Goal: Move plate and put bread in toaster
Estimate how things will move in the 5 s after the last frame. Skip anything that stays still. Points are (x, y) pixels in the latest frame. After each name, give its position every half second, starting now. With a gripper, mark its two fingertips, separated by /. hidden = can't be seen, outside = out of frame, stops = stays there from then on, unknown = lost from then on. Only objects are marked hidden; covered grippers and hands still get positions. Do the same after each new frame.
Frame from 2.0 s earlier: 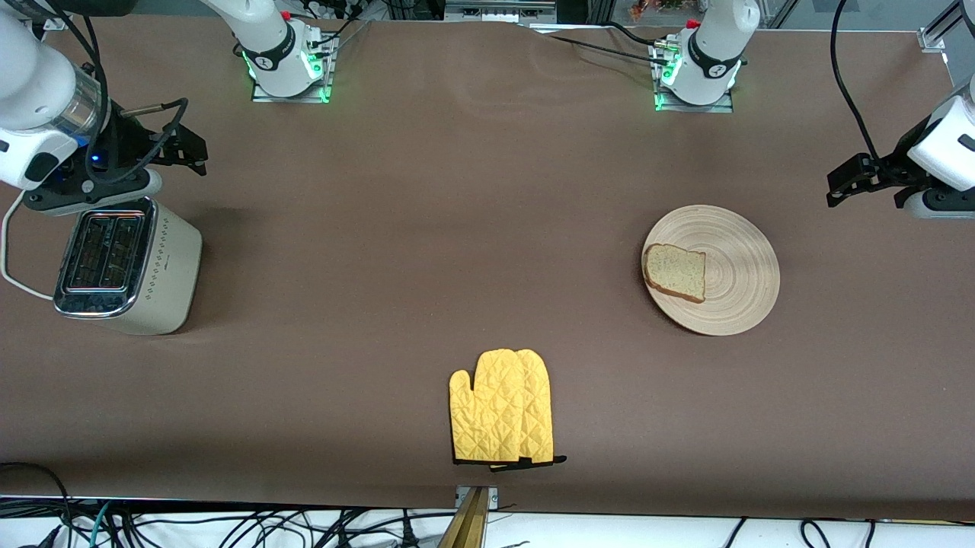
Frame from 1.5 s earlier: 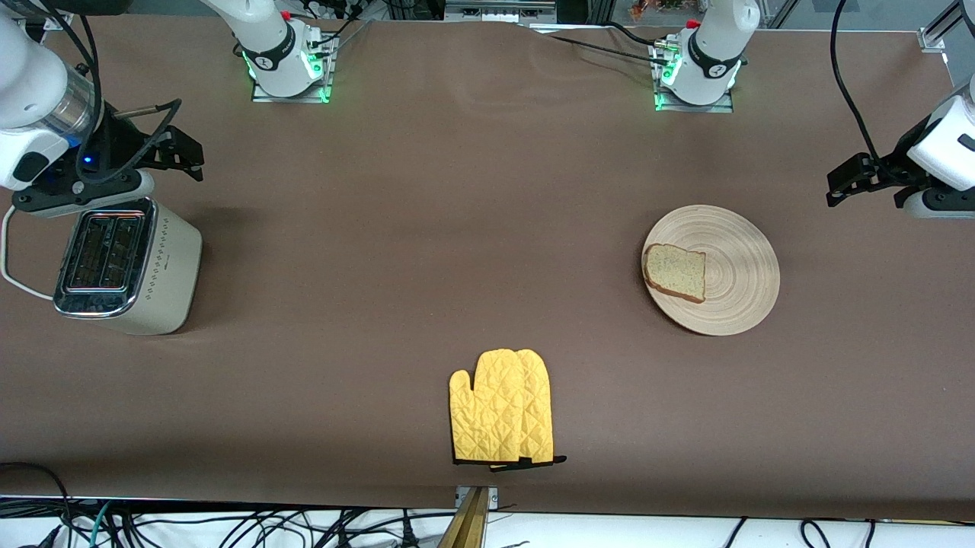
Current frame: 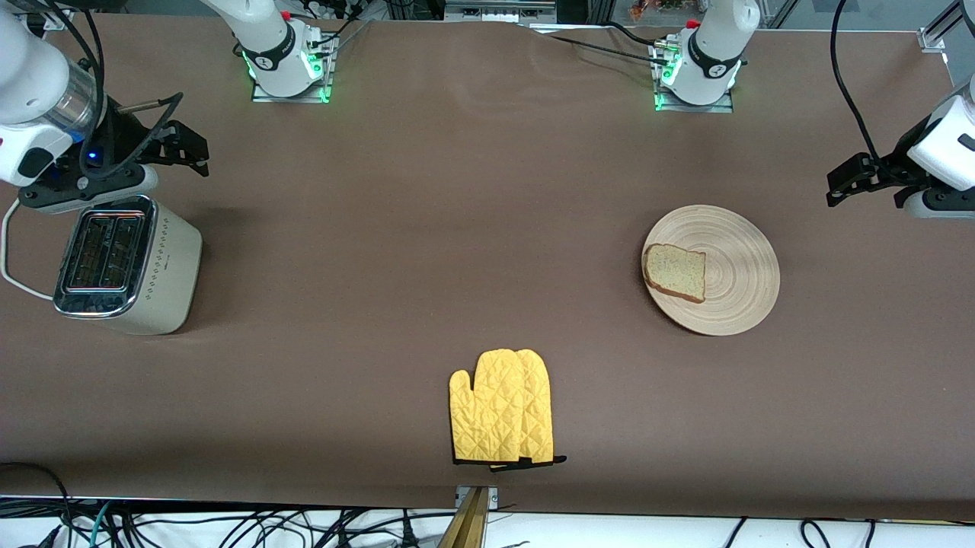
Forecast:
round wooden plate: (710, 269) (710, 269) (710, 269) (710, 269) (710, 269) (710, 269) (710, 269) (710, 269) (710, 269) (708, 269) (673, 268)
slice of bread: (675, 272) (675, 272) (675, 272) (675, 272) (675, 272) (675, 272) (675, 272) (675, 272) (675, 272) (673, 273) (637, 273)
robot's left gripper: (831, 201)/(892, 201) (831, 200)/(892, 201) (831, 200)/(892, 201) (830, 200)/(892, 201) (831, 200)/(893, 201) (824, 209)/(880, 210) (854, 226)/(886, 238) (797, 256)/(804, 267) (775, 265)/(780, 272) (758, 270)/(761, 272) (739, 264)/(740, 265)

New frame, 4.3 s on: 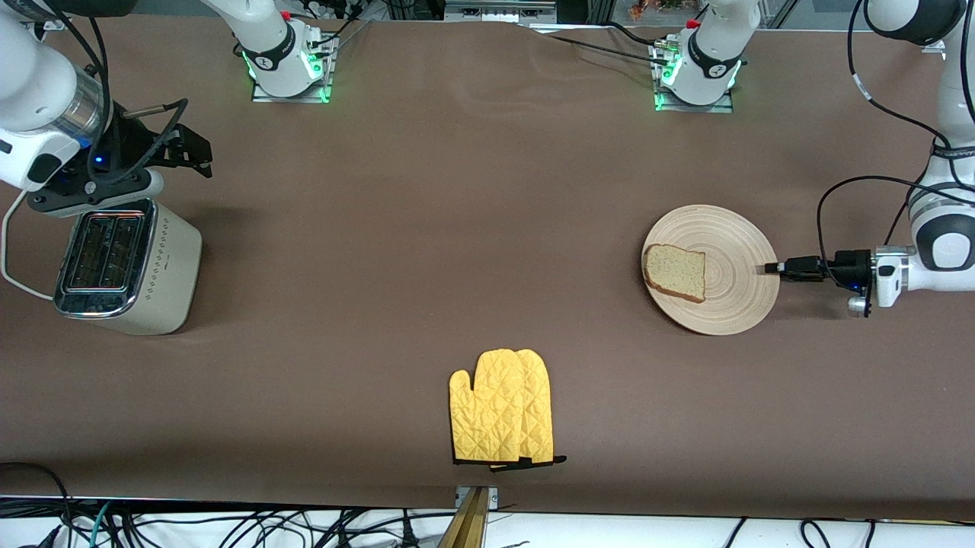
round wooden plate: (710, 269) (700, 269) (624, 266) (550, 267) (511, 266) stops
slice of bread: (675, 272) (664, 274) (588, 271) (514, 270) (477, 269) stops
robot's left gripper: (765, 268)/(769, 272) (754, 268)/(754, 269) (684, 268)/(684, 269) (595, 267)/(596, 268) (559, 266)/(561, 267) (560, 264)/(566, 269) (618, 264)/(643, 284) (705, 274)/(741, 302) (800, 240)/(858, 264) (812, 212)/(873, 217) (809, 213)/(870, 216)
robot's right gripper: (145, 187)/(206, 173) (145, 187)/(206, 173) (145, 187)/(206, 173) (147, 190)/(208, 176) (150, 192)/(210, 178) (220, 207)/(273, 197) (334, 226)/(382, 224) (412, 250)/(454, 252) (419, 260)/(456, 264) (429, 265)/(448, 267) (439, 266)/(441, 266)

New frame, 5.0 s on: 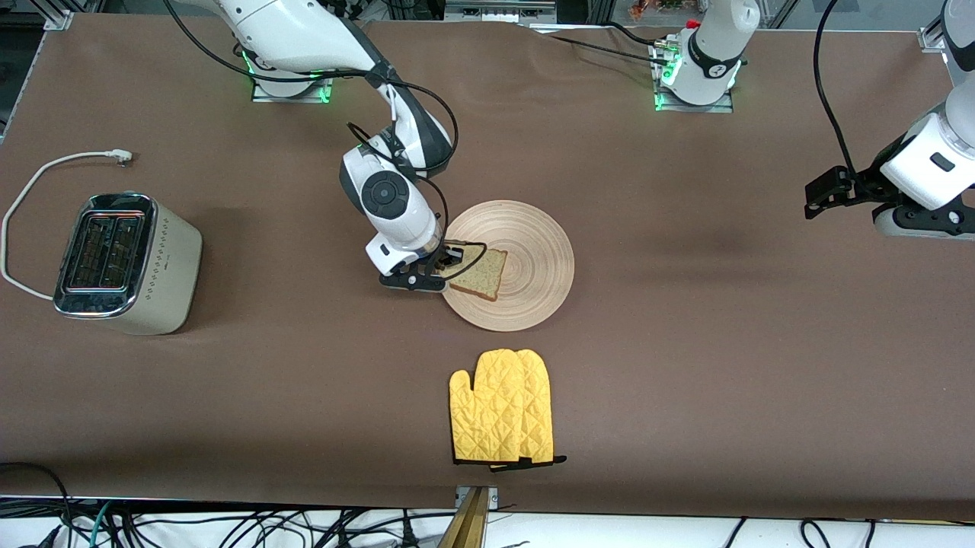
slice of bread: (474, 271) (434, 265) (394, 260) (293, 258) (153, 246) (82, 239) (78, 249) (86, 255) (96, 260) (103, 263) hidden
robot's right gripper: (439, 266)/(441, 266) (438, 265)/(440, 265) (396, 241)/(397, 241) (260, 255)/(262, 255) (89, 235)/(92, 235) (22, 222)/(25, 222) (22, 230)/(25, 230) (29, 232)/(32, 232) (45, 241)/(47, 241) (52, 251)/(54, 251) (81, 261)/(102, 261)

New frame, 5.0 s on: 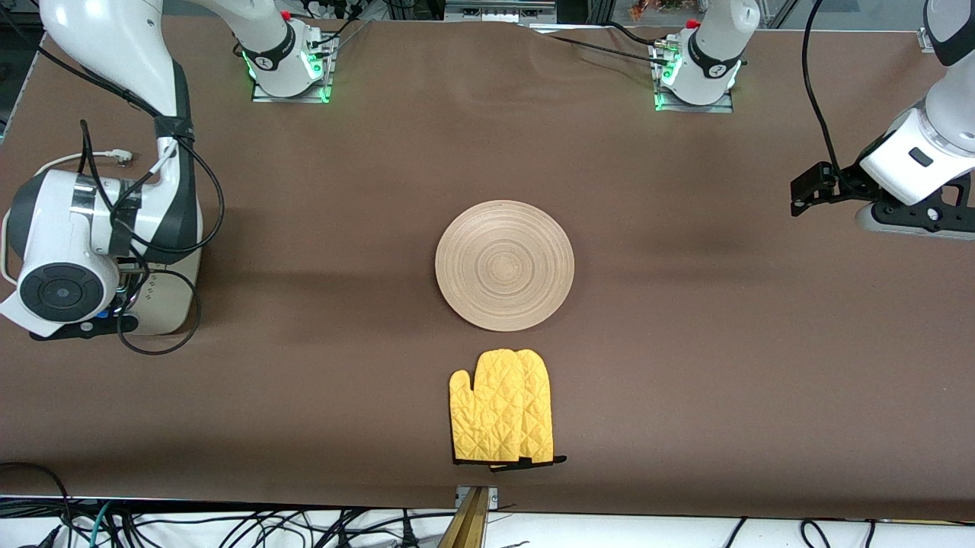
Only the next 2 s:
robot's right gripper: (81, 262)/(106, 261) (114, 282)/(174, 279) (144, 249)/(204, 240) (111, 181)/(175, 166) (122, 170)/(186, 157)

